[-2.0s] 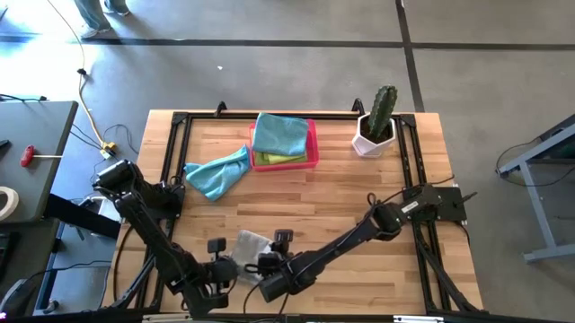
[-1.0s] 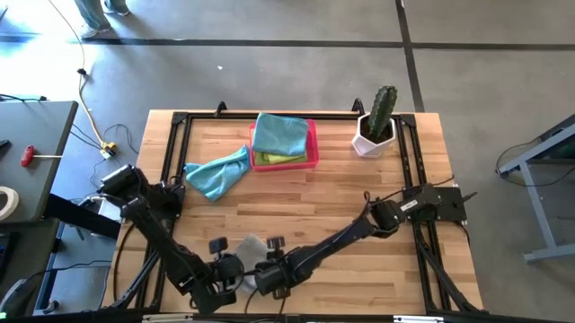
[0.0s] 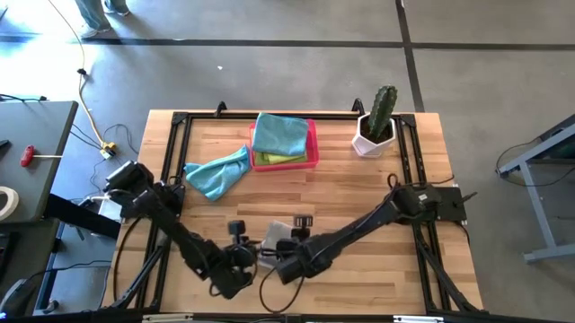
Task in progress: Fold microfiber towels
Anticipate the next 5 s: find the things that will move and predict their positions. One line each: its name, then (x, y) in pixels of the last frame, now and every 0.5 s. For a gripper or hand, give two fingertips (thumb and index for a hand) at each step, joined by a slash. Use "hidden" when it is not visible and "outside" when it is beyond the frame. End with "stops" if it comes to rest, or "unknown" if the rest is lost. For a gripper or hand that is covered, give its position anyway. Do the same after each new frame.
gray microfiber towel: (279, 244) (287, 245) (292, 235) (293, 234) (294, 234) (295, 233) (294, 234) (294, 235) (292, 228) (286, 210) (282, 189)
robot's left gripper: (260, 243)/(261, 249) (270, 249)/(268, 254) (275, 259)/(275, 264) (286, 238)/(286, 244) (282, 234)/(283, 239) (283, 234)/(284, 239) (284, 234)/(284, 239) (283, 235)/(284, 240) (283, 240)/(283, 246) (278, 255)/(277, 261) (268, 258)/(267, 264)
robot's right gripper: (294, 242)/(294, 234) (296, 259)/(298, 252) (307, 237)/(306, 230) (316, 229)/(318, 222) (314, 234)/(319, 228) (311, 233)/(318, 228) (304, 242)/(309, 238) (307, 241)/(309, 240) (309, 237)/(309, 237) (306, 223)/(306, 223) (297, 181)/(297, 181)

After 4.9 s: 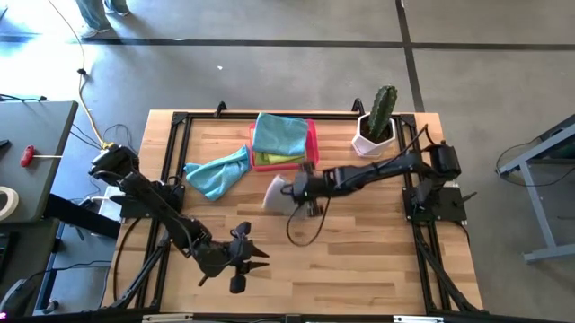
gray microfiber towel: (282, 195) (284, 164) (284, 153) (280, 144) (281, 136) stops
light blue microfiber towel: (217, 174) (217, 174) (217, 174) (217, 174) (217, 174) (217, 174) (217, 174) (217, 174) (218, 174) (233, 189) (252, 207)
small black camera: (293, 319) (293, 319) (293, 319) (300, 314) (298, 305) (300, 300) (305, 293) (295, 313) (293, 319) stops
human hand: outside outside outside (314, 321)/(319, 314) (312, 316)/(315, 306) (311, 310)/(317, 301) (313, 305)/(319, 297) outside outside outside outside
robot's left gripper: (270, 258)/(269, 264) (266, 254)/(266, 261) (268, 249)/(268, 255) (265, 241)/(265, 247) (264, 234)/(265, 240) (264, 234)/(265, 240) (264, 233)/(265, 239) (258, 201)/(260, 206) (225, 169)/(227, 170) (225, 179)/(225, 179) (251, 215)/(251, 215)
robot's right gripper: (298, 191)/(298, 191) (297, 154)/(297, 154) (291, 137)/(291, 137) (287, 129)/(287, 129) (287, 125)/(287, 124) (286, 115)/(286, 106) (281, 124)/(282, 117) (285, 122)/(286, 115) (305, 144)/(306, 137) (323, 176)/(323, 168) (333, 195)/(334, 187)

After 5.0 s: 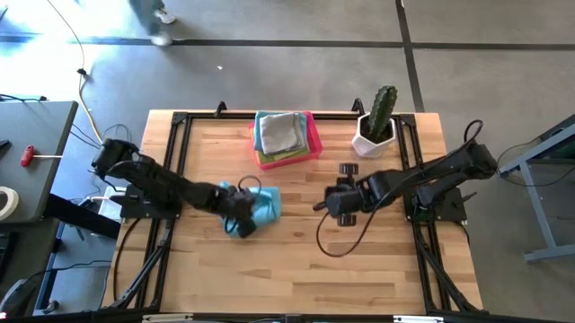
light blue microfiber towel: (252, 207) (257, 223) (263, 238) (267, 248) (279, 237) (283, 234) (283, 234) (283, 234) (283, 234) (284, 234) (288, 229)
robot's left gripper: (251, 215)/(251, 215) (265, 250)/(265, 250) (261, 249)/(261, 249) (261, 243)/(261, 243) (267, 235)/(267, 235) (274, 226)/(274, 226) (263, 229)/(264, 234) (263, 224)/(263, 232) (262, 223)/(263, 231) (265, 224)/(265, 232) (289, 217)/(289, 226)
robot's right gripper: (333, 195)/(334, 187) (308, 216)/(310, 208) (293, 237)/(294, 230) (278, 254)/(279, 246) (297, 241)/(298, 234) (308, 215)/(310, 208) (308, 218)/(312, 213) (306, 212)/(313, 207) (307, 216)/(313, 212) (310, 220)/(310, 219) (316, 212)/(316, 212)

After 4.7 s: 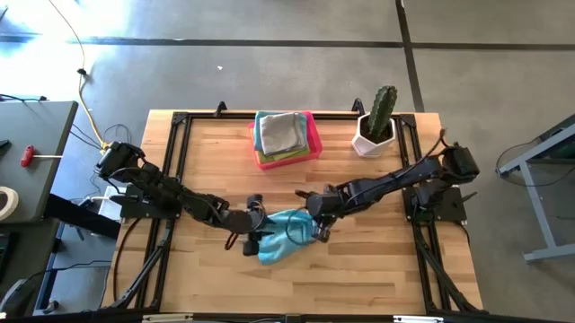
light blue microfiber towel: (284, 234) (290, 226) (295, 219) (294, 214) (296, 206) (293, 202) (291, 200) (295, 197) (307, 180) (312, 185) (291, 195)
robot's left gripper: (274, 226)/(274, 234) (294, 205)/(294, 214) (293, 223)/(291, 231) (296, 204)/(297, 213) (299, 189)/(302, 197) (296, 175)/(301, 183) (290, 174)/(295, 181) (272, 195)/(277, 203) (271, 209)/(274, 217) (280, 202)/(284, 211) (285, 197)/(290, 205)
robot's right gripper: (313, 219)/(313, 219) (313, 207)/(313, 207) (308, 193)/(308, 193) (301, 186)/(301, 186) (300, 173)/(300, 173) (298, 174)/(298, 174) (298, 179)/(298, 179) (299, 172)/(299, 172) (334, 138)/(334, 138) (299, 174)/(299, 174) (297, 151)/(297, 151)

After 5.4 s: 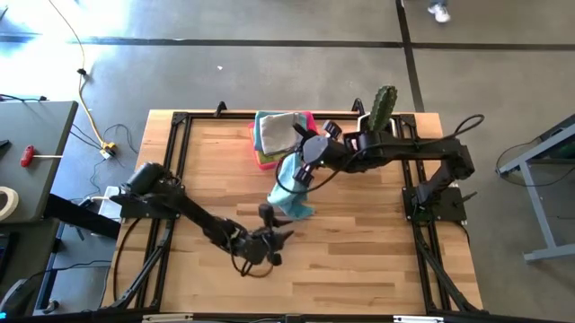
light blue microfiber towel: (290, 189) (291, 188) (291, 190) (292, 191) (292, 192) (294, 193) (295, 193) (298, 220) (285, 247) stops
robot's left gripper: (292, 221)/(294, 229) (295, 203)/(297, 210) (282, 186)/(285, 191) (284, 203)/(288, 210) (283, 205)/(286, 210) (299, 195)/(301, 202) (300, 190)/(300, 191) (293, 230)/(293, 231) (277, 235)/(277, 235) (275, 232)/(275, 235) (268, 228)/(268, 237)
robot's right gripper: (299, 149)/(299, 149) (294, 153)/(294, 153) (295, 163)/(295, 162) (311, 165)/(311, 165) (322, 168)/(322, 168) (322, 169)/(322, 169) (320, 169)/(320, 169) (328, 178)/(328, 178) (329, 219)/(329, 219) (322, 222)/(322, 222) (324, 213)/(324, 213)

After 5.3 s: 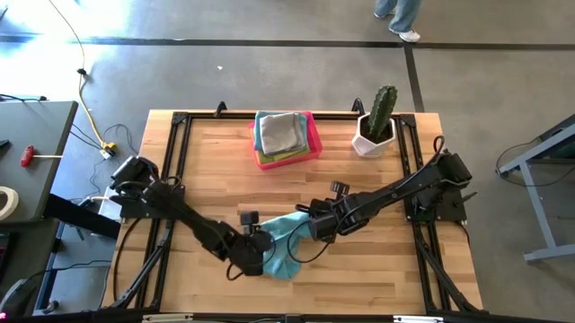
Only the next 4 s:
light blue microfiber towel: (283, 243) (283, 244) (283, 244) (287, 222) (292, 200) (292, 181) (295, 190) (294, 184) (296, 169)
robot's left gripper: (269, 237)/(270, 246) (266, 233)/(268, 242) (262, 240)/(262, 240) (259, 215)/(259, 216) (257, 172)/(257, 172) (251, 172)/(251, 172) (256, 180)/(256, 180) (258, 174)/(258, 174) (251, 124)/(251, 124)
robot's right gripper: (323, 208)/(323, 208) (325, 213)/(325, 213) (321, 214)/(321, 214) (327, 202)/(327, 202) (331, 174)/(331, 174) (335, 180)/(335, 180) (336, 183)/(336, 183) (336, 176)/(336, 176) (346, 125)/(346, 125)

